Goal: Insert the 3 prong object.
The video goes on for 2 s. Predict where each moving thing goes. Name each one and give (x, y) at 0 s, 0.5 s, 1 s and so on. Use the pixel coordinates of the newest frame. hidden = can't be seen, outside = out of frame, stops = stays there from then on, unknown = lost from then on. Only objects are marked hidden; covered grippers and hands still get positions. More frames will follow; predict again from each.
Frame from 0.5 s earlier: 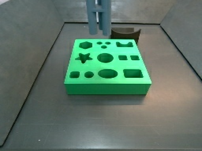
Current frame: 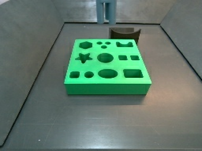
blue three-prong peg: (106, 6) (109, 6) (109, 15) (104, 20) (105, 23)

